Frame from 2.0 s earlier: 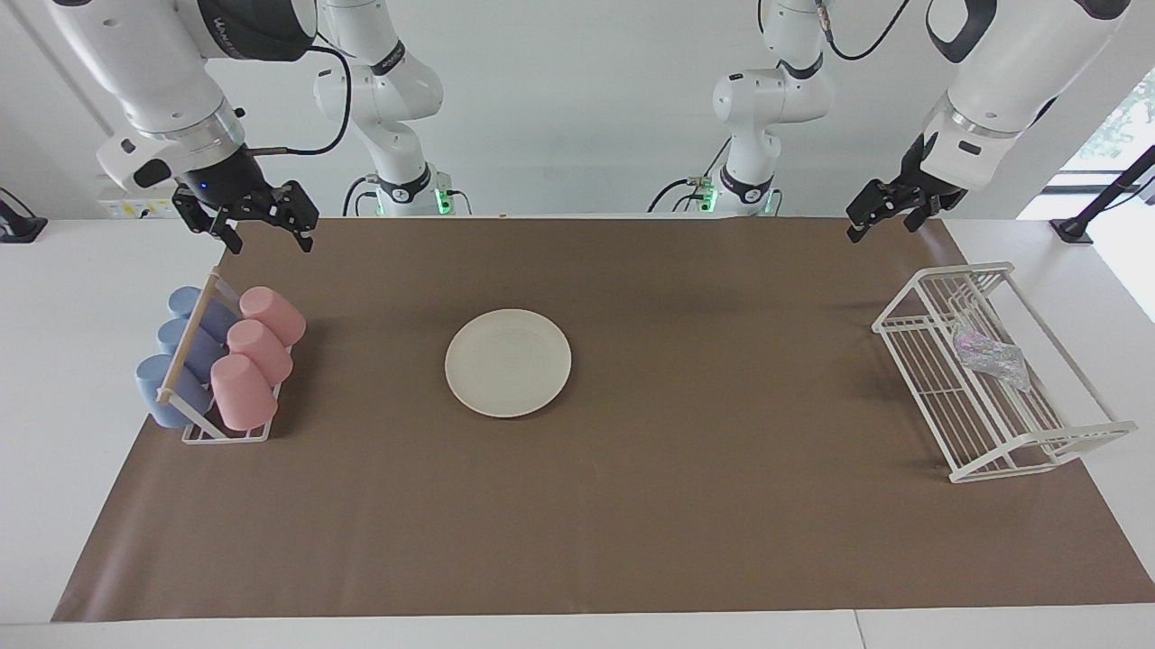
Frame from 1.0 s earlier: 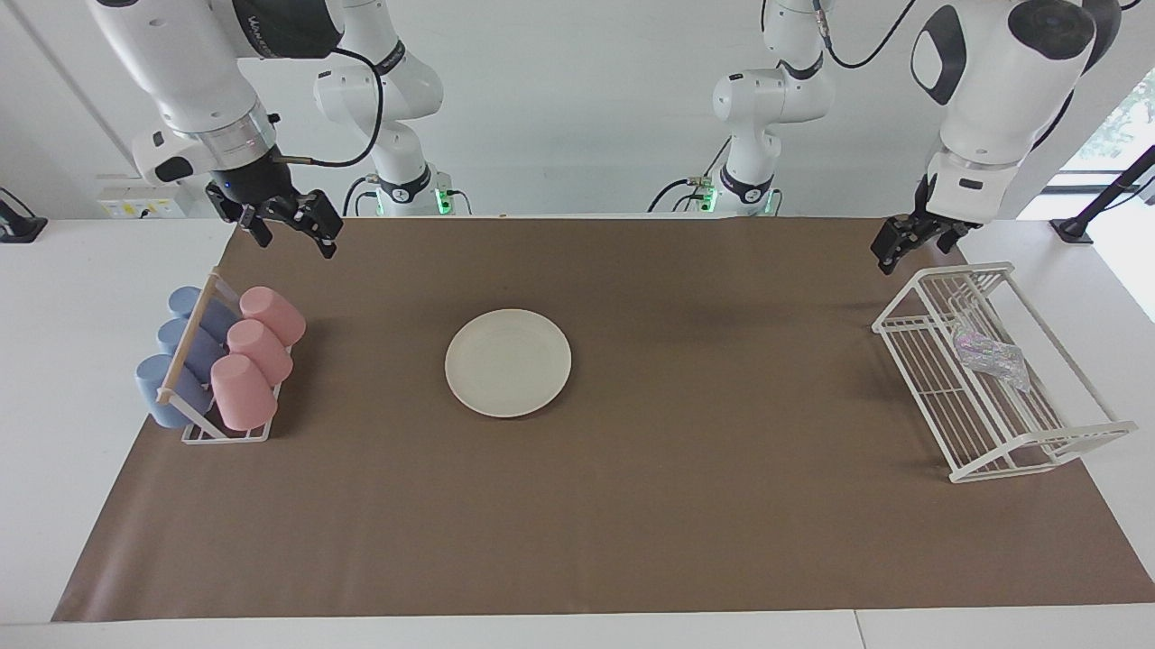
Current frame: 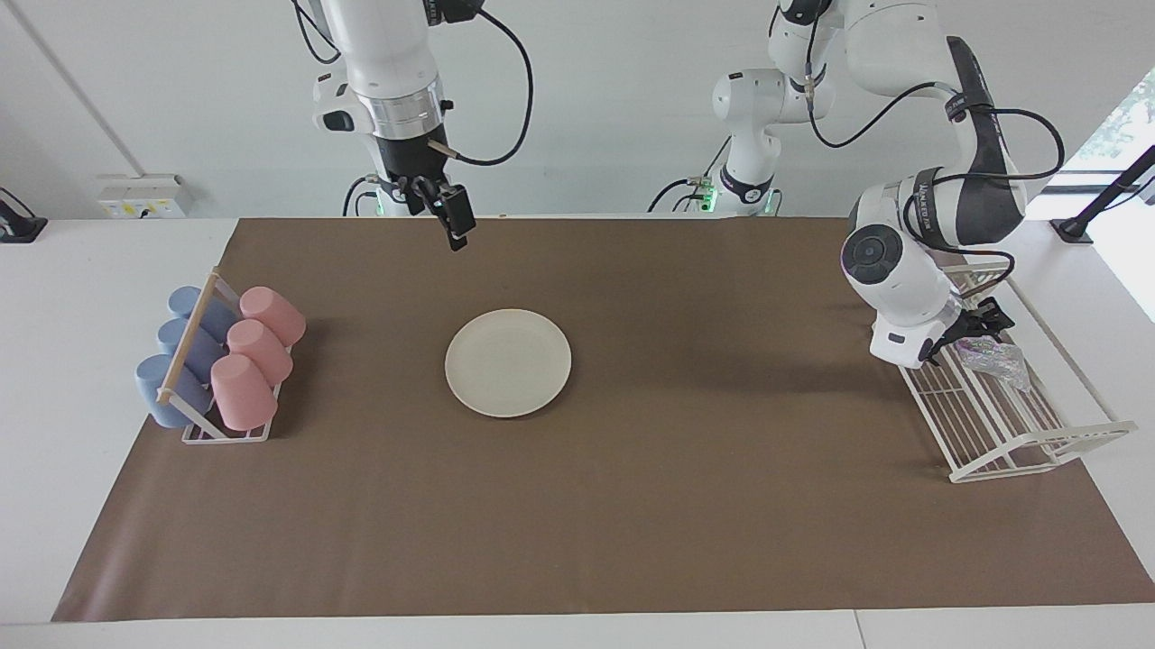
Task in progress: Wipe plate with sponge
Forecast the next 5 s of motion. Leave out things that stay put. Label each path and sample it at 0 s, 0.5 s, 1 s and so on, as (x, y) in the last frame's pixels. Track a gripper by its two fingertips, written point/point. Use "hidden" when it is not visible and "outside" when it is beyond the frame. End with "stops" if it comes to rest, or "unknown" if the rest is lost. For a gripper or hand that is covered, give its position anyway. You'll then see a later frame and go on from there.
silver mesh sponge: (989, 357) (998, 364) (1011, 367) (974, 349) (882, 313) (790, 280) (748, 264) (714, 250) (703, 248) (693, 245) (693, 242)
robot's left gripper: (939, 359)/(998, 337) (967, 355)/(984, 349) (987, 353)/(990, 352) (936, 319)/(938, 318) (873, 297)/(874, 297) (800, 262)/(801, 262) (753, 239)/(754, 240) (740, 236)/(740, 237) (725, 232)/(724, 233) stops
robot's right gripper: (420, 215)/(458, 248) (521, 241)/(552, 281) (584, 229)/(619, 265) (602, 228)/(628, 268) (633, 224)/(648, 264) (636, 220)/(652, 262) (645, 219)/(662, 260) (655, 224)/(674, 264) (671, 225)/(692, 261) (672, 229)/(689, 257) (682, 246)/(683, 249)

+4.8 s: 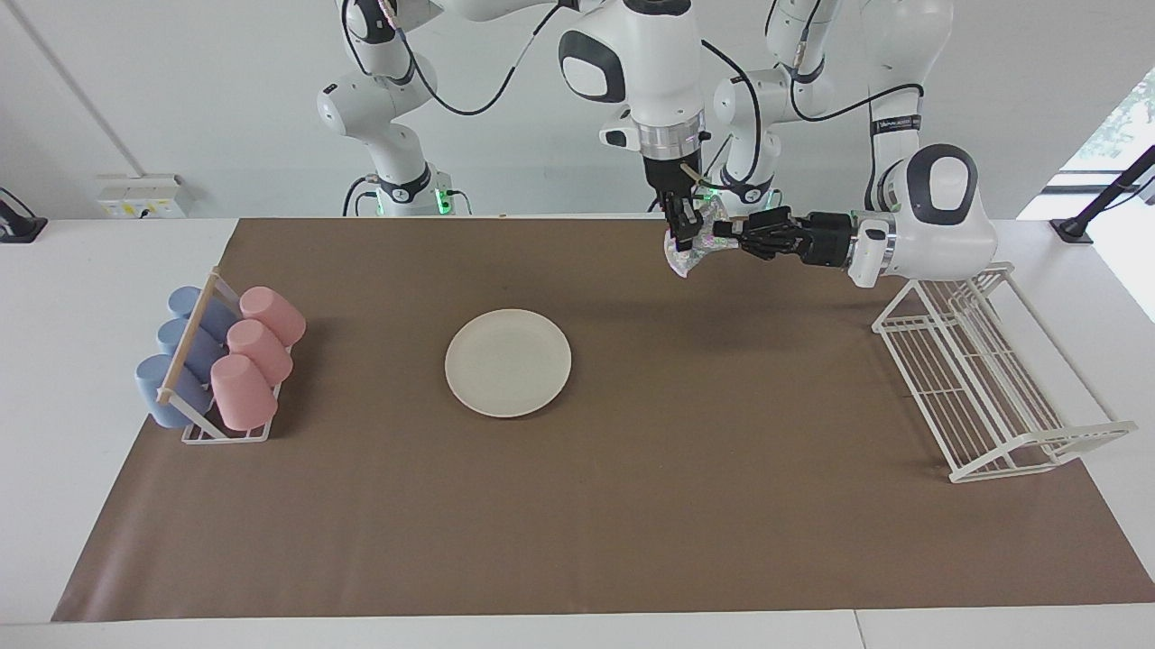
silver mesh sponge: (693, 242) (692, 242) (676, 247) (609, 301) (564, 326) (552, 329) (529, 338) (488, 351) (498, 347) (532, 339) (504, 349)
robot's left gripper: (718, 230)/(717, 231) (716, 229)/(716, 230) (723, 218)/(718, 238) (730, 215)/(723, 242) (740, 227)/(743, 254) (761, 253)/(784, 273) (802, 265)/(840, 277) (813, 268)/(853, 277) stops
robot's right gripper: (680, 242)/(685, 252) (682, 246)/(683, 248) (669, 249)/(670, 251) (599, 317)/(600, 319) (540, 339)/(541, 340) (538, 339)/(538, 340) (517, 346)/(518, 347) (464, 366)/(465, 367) (487, 359)/(488, 360) (524, 346)/(525, 348) (511, 353)/(512, 355)

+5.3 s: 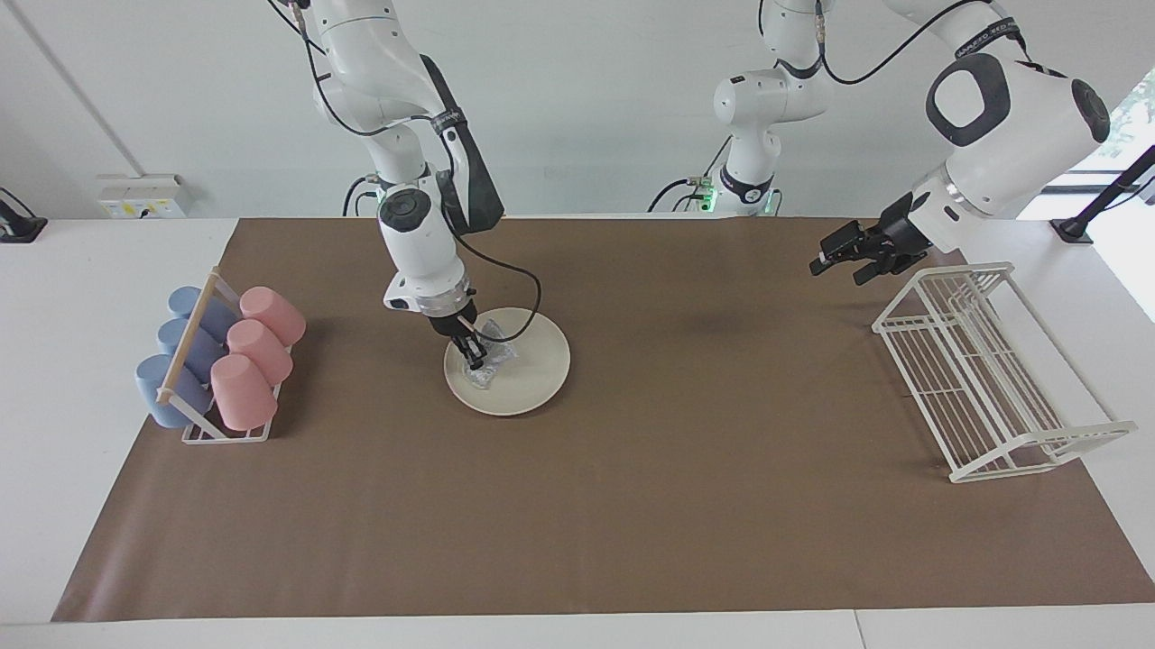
silver mesh sponge: (485, 355) (507, 347) (551, 331) (566, 321) (595, 278) (615, 232) (630, 232) (641, 235) stops
robot's left gripper: (816, 271)/(856, 279) (818, 272)/(858, 281) (818, 273)/(858, 282) (818, 273)/(858, 281) (793, 266)/(822, 277) (764, 241)/(768, 264) (722, 223)/(724, 251) (673, 219)/(682, 250) (664, 222)/(675, 247) (659, 222)/(670, 242) (656, 227)/(657, 229)
robot's right gripper: (476, 367)/(477, 368) (497, 359)/(498, 360) (537, 342)/(537, 344) (552, 334)/(552, 335) (587, 262)/(588, 264) (601, 237)/(602, 239) (621, 242)/(622, 244) stops

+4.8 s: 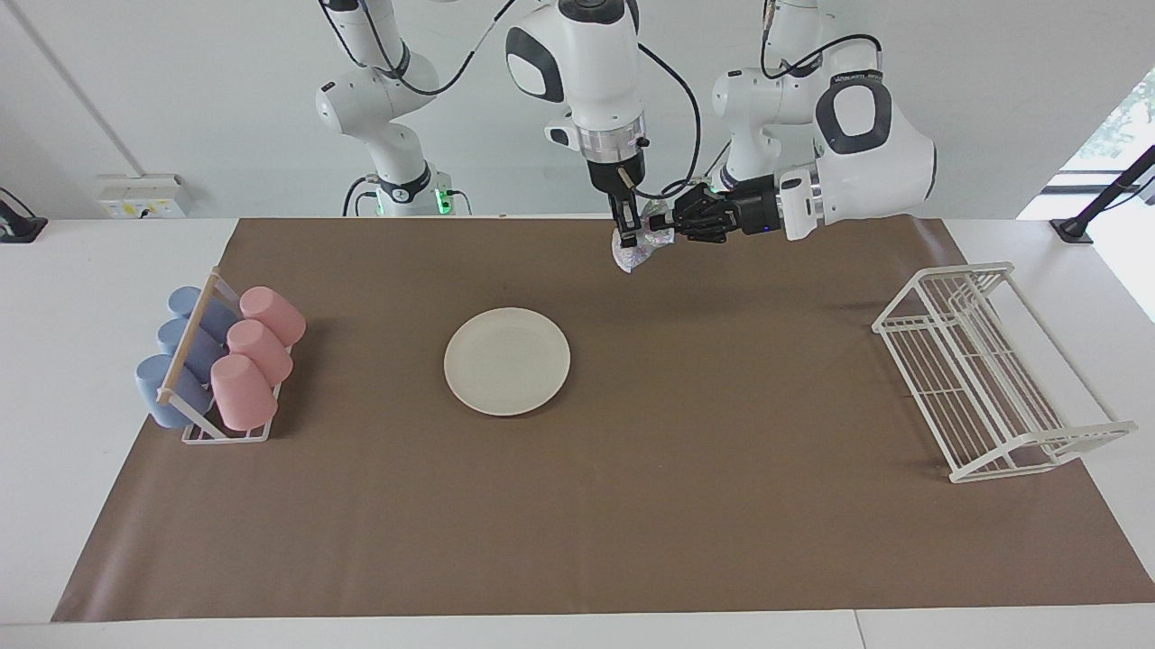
silver mesh sponge: (643, 236) (643, 236) (651, 239) (707, 263) (758, 272) (810, 260) (879, 264) (947, 291) (982, 326) (989, 345) (986, 350)
robot's left gripper: (653, 224)/(657, 230) (657, 227)/(658, 229) (669, 233)/(670, 234) (715, 257)/(717, 258) (751, 264)/(754, 263) (807, 245)/(810, 244) (866, 252)/(869, 251) (930, 294)/(932, 293) (963, 334)/(966, 333) (966, 343)/(968, 342) (954, 354)/(982, 338)
robot's right gripper: (629, 245)/(629, 247) (628, 246)/(629, 249) (620, 230)/(630, 262) (547, 250)/(577, 283) (395, 258)/(444, 278) (324, 262)/(382, 263) (296, 259)/(360, 258) (288, 260)/(352, 258) (258, 259)/(323, 256) (245, 257)/(312, 255) (243, 257)/(310, 255)

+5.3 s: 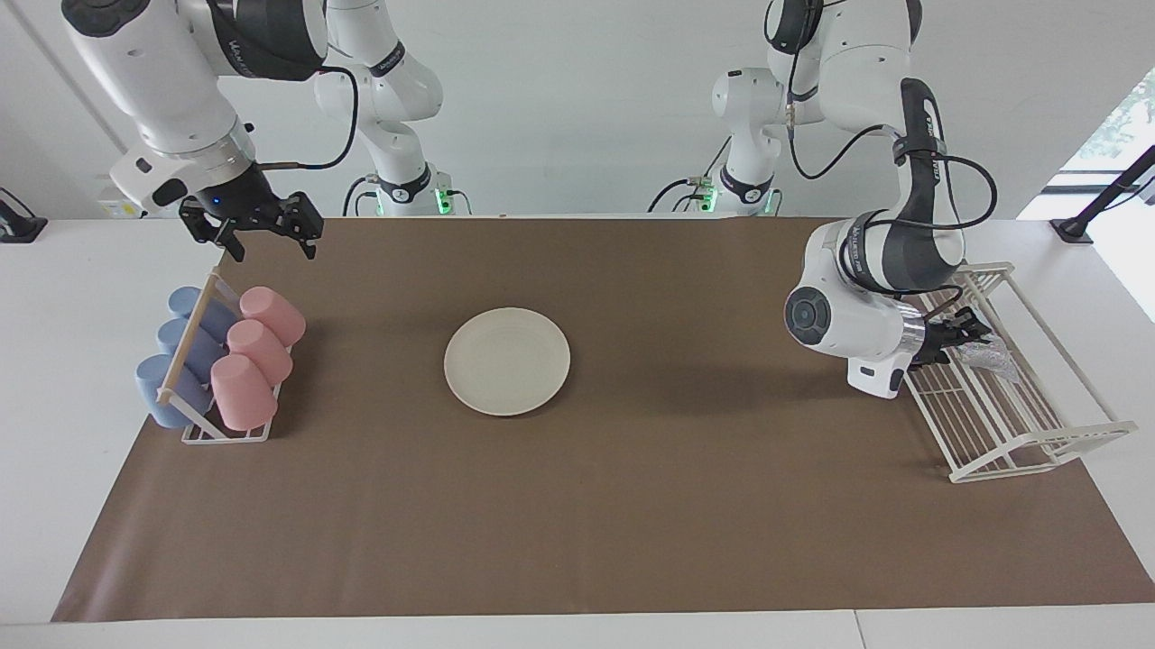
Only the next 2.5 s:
robot's left gripper: (948, 357)/(987, 336) (922, 361)/(978, 333) (905, 331)/(964, 303) (896, 270)/(948, 249) (877, 222)/(928, 206) (872, 222)/(926, 211)

